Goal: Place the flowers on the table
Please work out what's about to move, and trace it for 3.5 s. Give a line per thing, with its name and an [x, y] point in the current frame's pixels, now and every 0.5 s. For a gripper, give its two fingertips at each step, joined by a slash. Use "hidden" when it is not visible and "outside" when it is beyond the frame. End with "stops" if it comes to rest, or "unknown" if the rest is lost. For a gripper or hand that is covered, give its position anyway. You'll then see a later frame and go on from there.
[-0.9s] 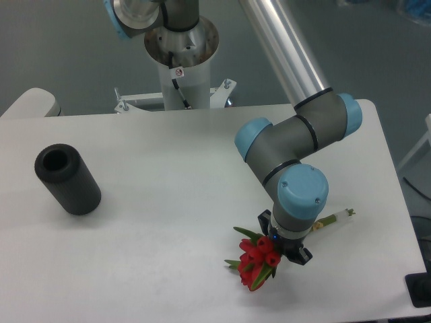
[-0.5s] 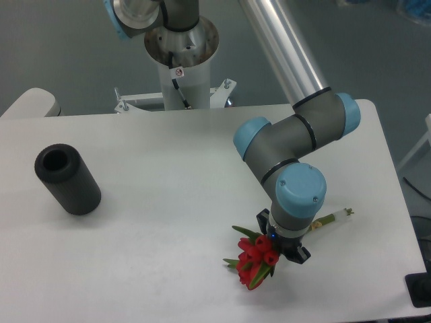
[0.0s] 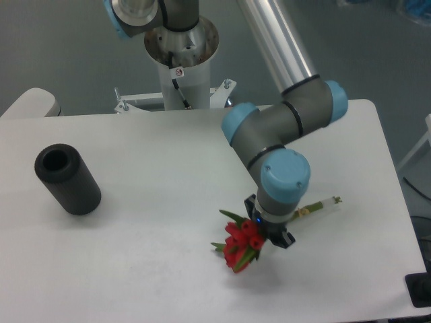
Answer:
red tulip bouquet: [266, 229] [240, 199] [221, 185] [215, 184] [223, 210] [225, 217] stops
gripper: [266, 236]/[264, 233] [239, 203]/[237, 200] [219, 187]/[217, 182] [219, 196]/[207, 172] [229, 201]/[213, 172] [248, 221]/[230, 191] [270, 245]/[249, 214] [282, 263]/[260, 231]

